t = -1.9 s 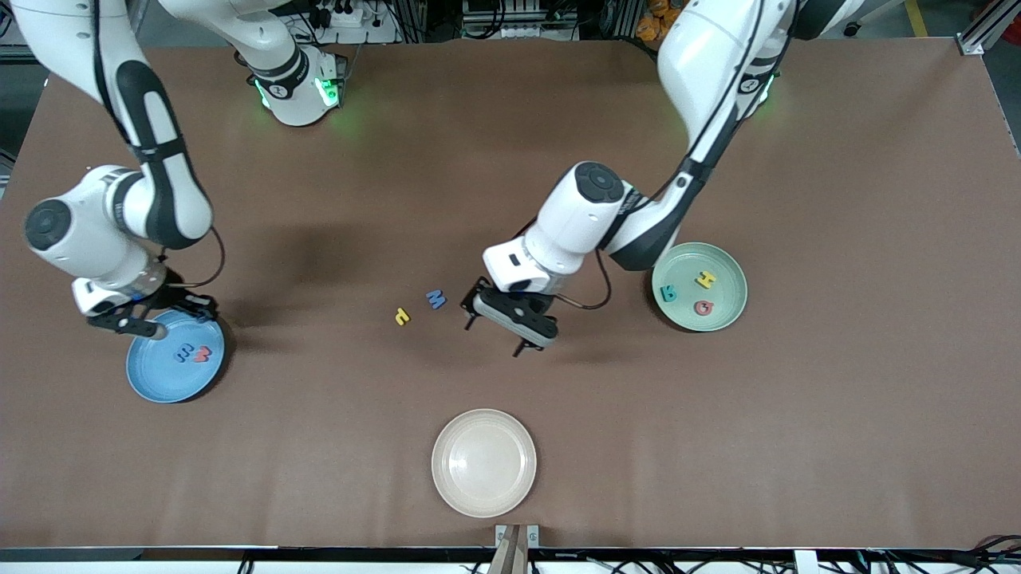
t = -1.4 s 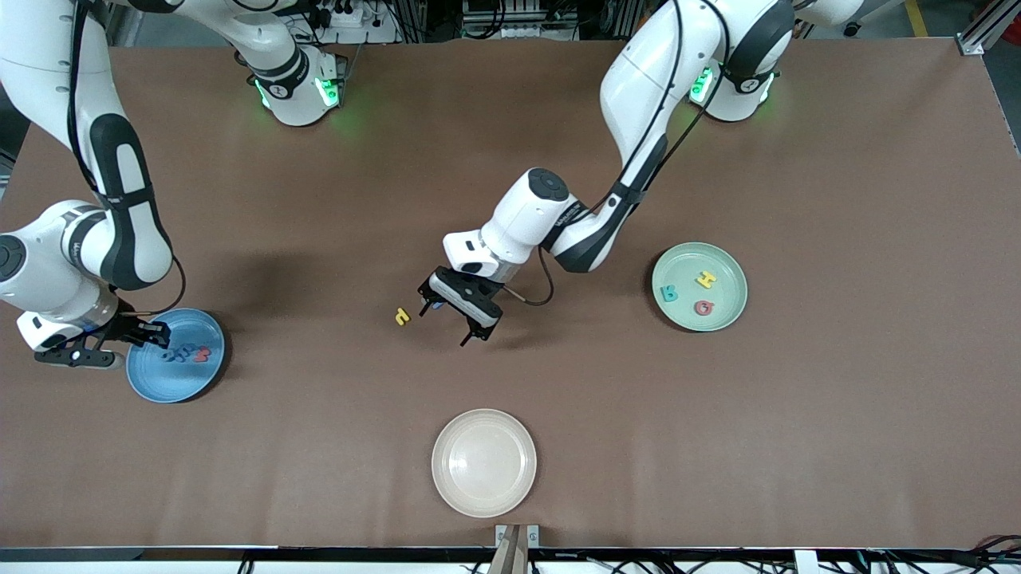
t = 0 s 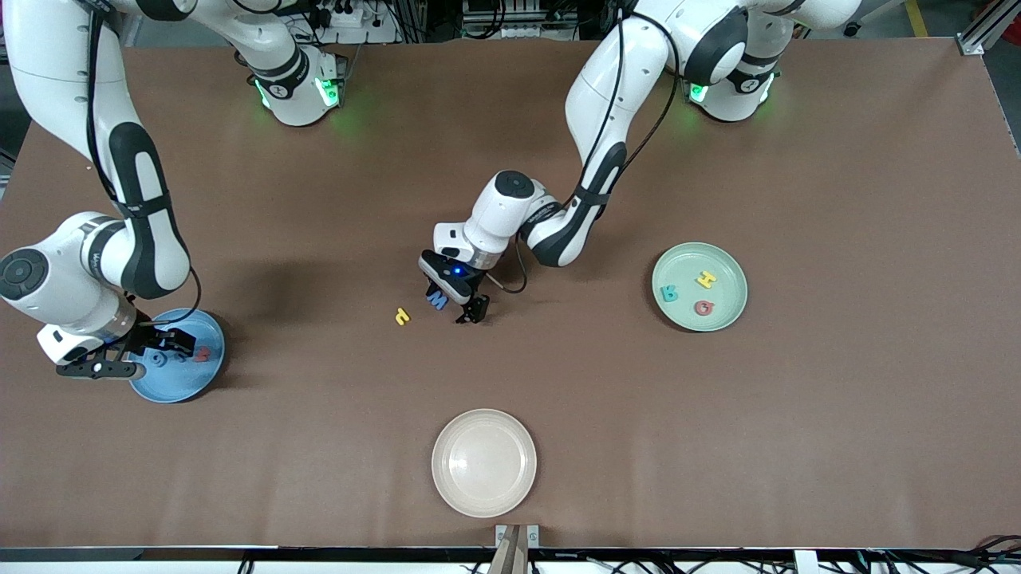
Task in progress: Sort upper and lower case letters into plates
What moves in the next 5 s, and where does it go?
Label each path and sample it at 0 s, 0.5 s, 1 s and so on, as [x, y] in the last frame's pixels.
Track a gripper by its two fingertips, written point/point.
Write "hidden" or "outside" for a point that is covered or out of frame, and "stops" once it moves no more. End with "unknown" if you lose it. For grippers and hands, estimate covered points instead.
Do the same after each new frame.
robot's left gripper: [429, 295]/[457, 322] [426, 291]/[452, 319] [424, 292]/[445, 315] [424, 296]/[436, 310] [431, 298]/[443, 310] [479, 304]/[492, 316] [583, 290]/[597, 305] [670, 274]/[683, 287] [686, 274]/[699, 287] [677, 271]/[695, 287] [695, 291]/[733, 317]
robot's right gripper: [144, 352]/[189, 353] [147, 353]/[192, 354] [147, 353]/[192, 354] [150, 354]/[195, 355] [124, 359]/[170, 361] [103, 353]/[148, 358] [128, 353]/[172, 357] [197, 355]/[239, 364] [287, 348]/[331, 349] [366, 341]/[409, 330] [378, 336]/[418, 320]

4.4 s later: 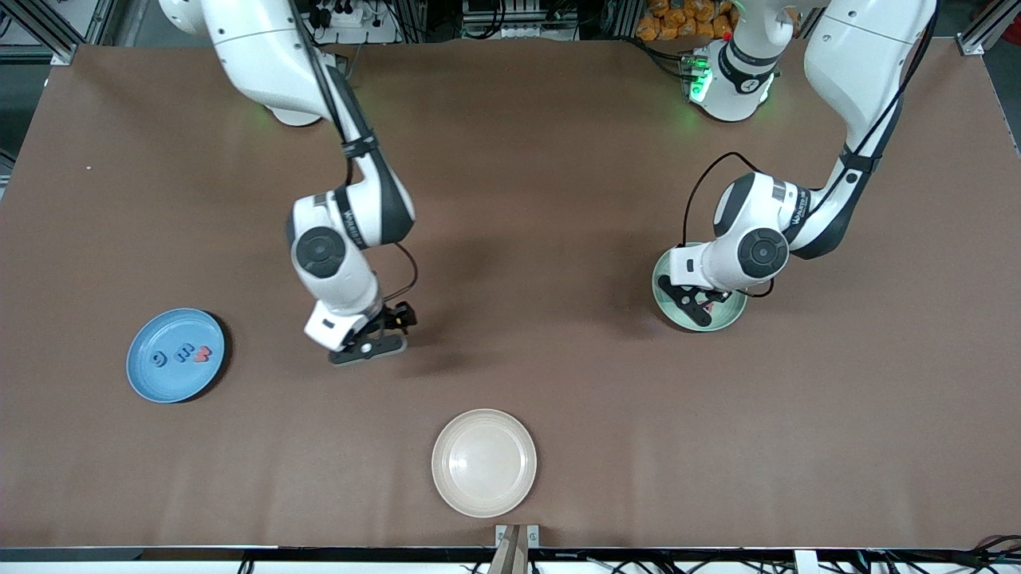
robot's left gripper: [678, 272]/[694, 287] [690, 286]/[727, 312] [761, 307]/[816, 325] [848, 283]/[916, 287] [909, 253]/[978, 250] [927, 248]/[994, 242] [929, 243]/[997, 237] [916, 238]/[984, 233] stops
robot's right gripper: [358, 342]/[402, 331] [380, 338]/[420, 321] [376, 321]/[415, 305] [377, 322]/[415, 305] [380, 325]/[418, 309] [380, 326]/[418, 309] [392, 326]/[416, 315] [399, 323]/[410, 318] [352, 340]/[364, 337] [222, 350]/[235, 351] [179, 330]/[192, 330]

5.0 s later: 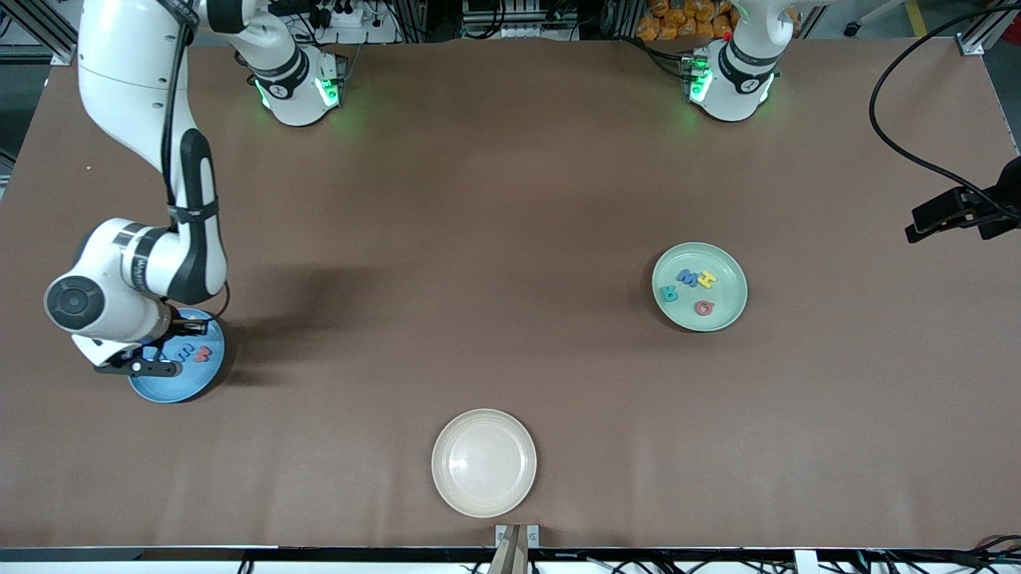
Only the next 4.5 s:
robot's left gripper: [910, 238]/[977, 234] [868, 233]/[935, 232] [860, 233]/[926, 231] [861, 233]/[927, 231] [862, 233]/[927, 231] [864, 233]/[929, 231] [864, 233]/[930, 231] [864, 233]/[930, 231] [867, 235]/[932, 230] [878, 237]/[942, 227]
robot's right gripper: [179, 330]/[193, 331] [121, 325]/[161, 325] [127, 332]/[176, 332] [165, 326]/[210, 330] [186, 289]/[234, 289] [186, 263]/[237, 262] [109, 249]/[172, 249] [59, 211]/[131, 211] stops

